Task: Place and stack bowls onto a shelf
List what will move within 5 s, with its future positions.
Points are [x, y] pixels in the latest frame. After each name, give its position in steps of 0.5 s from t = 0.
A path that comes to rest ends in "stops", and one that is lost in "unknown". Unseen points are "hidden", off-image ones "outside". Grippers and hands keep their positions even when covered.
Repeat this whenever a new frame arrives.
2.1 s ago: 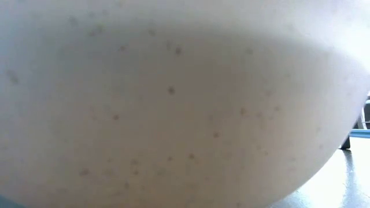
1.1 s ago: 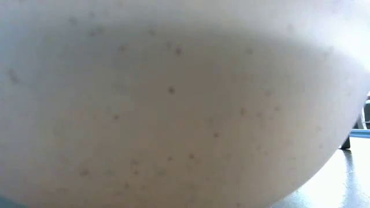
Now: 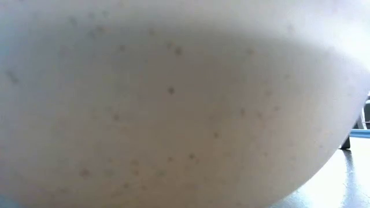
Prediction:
black metal shelf: [345, 142] [351, 139] [356, 136] stops

